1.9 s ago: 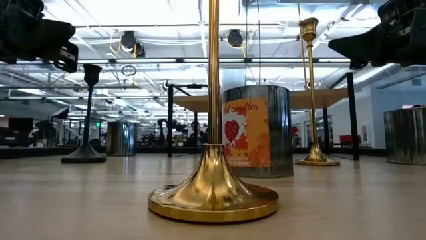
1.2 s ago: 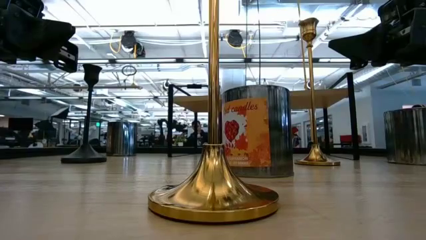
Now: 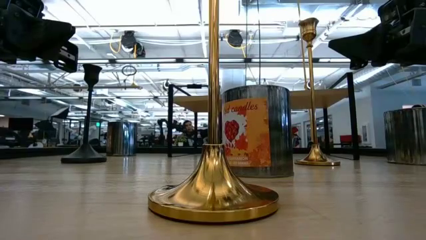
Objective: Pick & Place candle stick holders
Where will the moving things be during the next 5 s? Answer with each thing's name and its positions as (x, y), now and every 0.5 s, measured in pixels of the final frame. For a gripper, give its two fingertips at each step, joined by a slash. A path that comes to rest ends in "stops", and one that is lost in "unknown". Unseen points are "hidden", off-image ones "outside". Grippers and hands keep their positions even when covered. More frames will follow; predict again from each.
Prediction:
robot's right gripper: (333, 47)/(333, 47) (333, 47)/(333, 47) (333, 47)/(333, 47) (333, 47)/(333, 47) (333, 47)/(333, 47) (333, 47)/(333, 47) (333, 47)/(333, 47) (333, 47)/(333, 47) (333, 47)/(333, 47) (333, 44)/(333, 44) (336, 39)/(336, 39)

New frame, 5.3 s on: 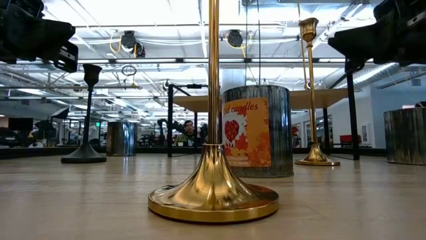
gold candlestick holder: (314, 93) (314, 93) (314, 93) (314, 93) (313, 72) (309, 46) (299, 26) (301, 39) (304, 50) (304, 53) (305, 56)
robot's left gripper: (73, 31)/(69, 29) (73, 31)/(70, 29) (73, 14)/(69, 12) (91, 24)/(89, 22) (92, 29)/(90, 27) (92, 26)/(90, 24) (92, 24)/(90, 22) (91, 16)/(89, 15) stops
robot's right gripper: (338, 42)/(333, 46) (338, 36)/(325, 48) (324, 40)/(314, 51) (304, 47)/(298, 55) (300, 52)/(300, 53) outside outside (297, 16)/(298, 16) (296, 33)/(296, 34) (295, 38)/(296, 39) (295, 38)/(299, 40)

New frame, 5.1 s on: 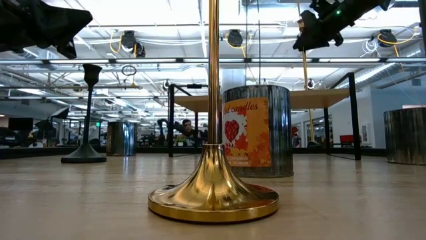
robot's left gripper: (91, 16)/(89, 14) (91, 18)/(89, 17) (90, 15)/(89, 13) (95, 14)/(93, 12) outside outside (147, 5)/outside (99, 38)/(94, 33) (74, 94)/(71, 93) (92, 108)/(91, 106) (101, 102)/(101, 101)
robot's right gripper: (296, 40)/(301, 41) (313, 37)/(319, 40) (317, 3)/(311, 17) outside outside outside outside outside stops

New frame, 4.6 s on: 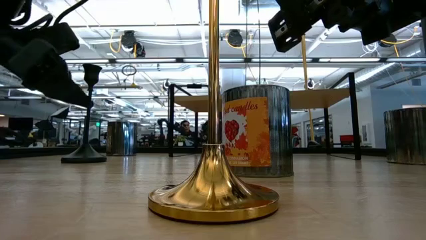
black candlestick holder: (87, 114) (89, 112) (134, 50) (175, 22) (201, 52) (203, 63) (205, 75) stops
robot's left gripper: (95, 106)/(95, 104) (102, 99)/(103, 99) (131, 5)/(131, 3) outside (203, 46)/(203, 45) (200, 68)/(200, 68) (198, 70)/(201, 69) (198, 70)/(201, 68) (192, 47)/(194, 43) (167, 14)/(167, 9) (162, 16)/(162, 11)
robot's right gripper: outside outside outside/(258, 14) outside/(258, 14) outside/(258, 16) outside/(259, 17) outside/(258, 17) outside/(258, 17) outside/(265, 1) outside outside

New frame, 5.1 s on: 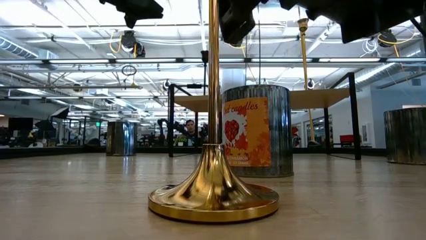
gold candlestick holder: (214, 112) (213, 100) (223, 71) (232, 41) (245, 43) (259, 55) (260, 58) stops
candle tin with orange label: (257, 131) (257, 131) (261, 131) (265, 131) stops
robot's left gripper: (162, 16)/(162, 11) (160, 19)/(160, 14) (160, 19)/(160, 14) (158, 23)/(158, 18) (158, 23)/(158, 18) (158, 23)/(158, 18) (158, 23)/(158, 18) (157, 24)/(156, 19) (135, 50)/(134, 45) (122, 69)/(123, 67) (128, 111)/(130, 111)
robot's right gripper: outside outside outside outside (250, 8)/(251, 9) (260, 31)/(261, 32) (261, 34)/(263, 34) (259, 35)/(266, 35) (259, 29)/(270, 28) (259, 24)/(269, 23) (260, 14)/(268, 15)

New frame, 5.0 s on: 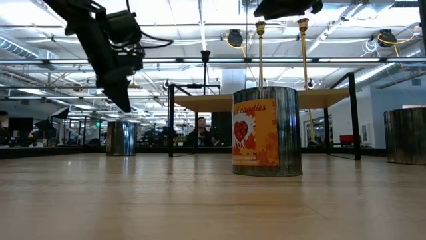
ribbed silver candle tin: (122, 139) (122, 139) (119, 136) (135, 86) (156, 25) (196, 50) (198, 76) (194, 79) (200, 80) stops
robot's left gripper: (128, 111)/(130, 111) (130, 126)/(133, 128) (132, 128)/(132, 128) (125, 87)/(125, 87) (156, 3)/(156, 3) (200, 33)/(200, 33) (203, 63)/(203, 63) (202, 65)/(202, 65) (205, 62)/(206, 61) (200, 20)/(200, 18) outside
robot's right gripper: (260, 14)/(268, 15) (261, 9)/(269, 11) (262, 10)/(270, 12) (262, 10)/(270, 13) (262, 10)/(270, 13) (262, 10)/(269, 13) (262, 10)/(269, 13) (262, 10)/(269, 13) (261, 10)/(268, 13) outside/(251, 12) outside/(244, 16)

